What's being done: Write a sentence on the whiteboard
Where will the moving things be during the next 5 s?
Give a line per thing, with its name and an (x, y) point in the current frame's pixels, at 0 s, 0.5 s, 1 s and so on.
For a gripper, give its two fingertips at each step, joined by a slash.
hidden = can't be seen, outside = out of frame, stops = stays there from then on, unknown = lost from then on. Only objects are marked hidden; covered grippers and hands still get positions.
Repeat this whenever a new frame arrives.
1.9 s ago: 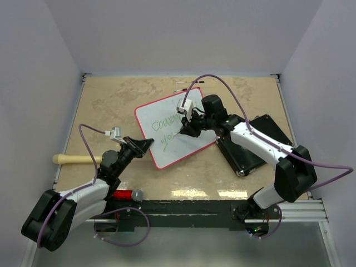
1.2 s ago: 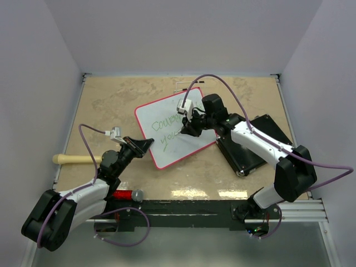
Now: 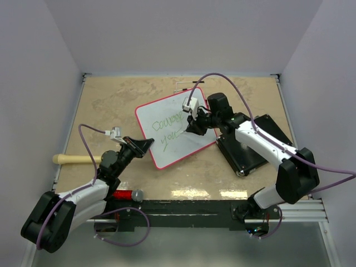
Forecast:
white marker pen: (190, 129) (198, 121) (202, 119) (202, 121) (203, 121) (202, 123) stops
robot's right gripper: (187, 129)/(188, 128) (192, 126)/(193, 125) (198, 121)/(199, 119) (198, 123)/(199, 121) (200, 122)/(200, 121) (199, 124)/(199, 122) (198, 125)/(199, 124) (198, 126)/(199, 124) (199, 126)/(199, 124) (198, 124)/(199, 122) (197, 123)/(198, 122)

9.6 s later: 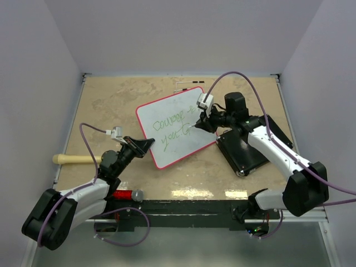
white marker pen: (200, 124) (203, 121) (203, 124) (203, 125) (202, 125) (204, 123) (204, 122) stops
robot's right gripper: (196, 125)/(197, 123) (200, 122)/(201, 120) (199, 124)/(200, 123) (200, 125)/(201, 124) (199, 126)/(200, 125) (200, 123)/(201, 122) (202, 124)/(203, 122) (199, 127)/(200, 125) (200, 124)/(201, 123) (203, 123)/(204, 121) (204, 121)/(205, 119)

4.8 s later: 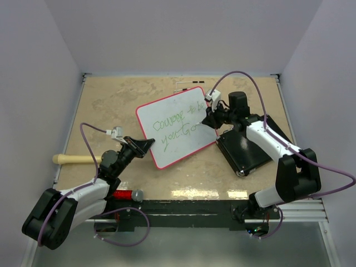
white marker pen: (206, 121) (209, 122) (208, 123) (207, 121) (216, 112) (214, 113) stops
robot's right gripper: (203, 121)/(205, 120) (206, 122)/(207, 120) (205, 124)/(206, 123) (203, 121)/(204, 120) (213, 112)/(214, 111) (210, 113)/(212, 112) stops

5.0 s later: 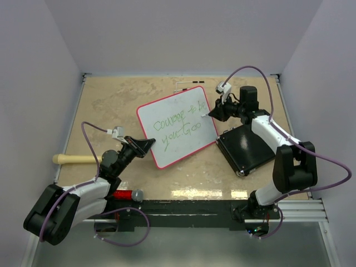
red-framed whiteboard: (177, 126) (177, 126) (177, 126) (177, 126) (177, 126) (177, 126) (177, 126) (177, 126) (177, 126) (180, 124) (187, 117)
white marker pen: (212, 113) (214, 116) (215, 120) (215, 117) (214, 117) (214, 121) (215, 119) (215, 119) (216, 120) (220, 112) (227, 114)
robot's left gripper: (154, 140)/(154, 140) (154, 140)/(154, 140) (154, 140)/(154, 140) (154, 139)/(155, 139) (154, 139)/(155, 139) (154, 140)/(155, 140) (154, 140)/(155, 140) (155, 140)/(155, 140) (155, 140)/(155, 140) (155, 140)/(155, 140) (158, 130)/(158, 130)
robot's right gripper: (210, 114)/(210, 112) (210, 114)/(211, 113) (212, 120)/(213, 119) (212, 119)/(213, 118) (210, 117)/(211, 116) (210, 122)/(211, 121) (212, 121)/(213, 119) (212, 119)/(213, 118) (214, 121)/(215, 120) (215, 108)/(216, 107) (229, 112)/(230, 110)

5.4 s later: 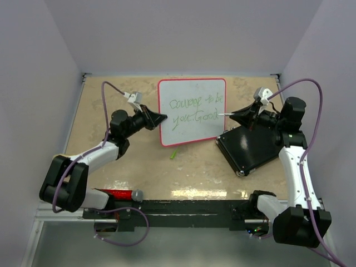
red-framed whiteboard: (192, 111) (197, 99) (199, 86) (199, 75) (194, 72) (190, 75) (189, 79) (187, 80) (185, 81) (182, 83) (181, 83)
robot's left gripper: (165, 115)/(166, 115) (171, 102)/(171, 102) (175, 87)/(175, 87) (177, 75)/(177, 75) (170, 73)/(170, 73) (163, 77)/(163, 77) (162, 88)/(162, 88) (160, 90)/(160, 90) (159, 92)/(159, 92) (154, 95)/(157, 96) (151, 100)/(159, 103)

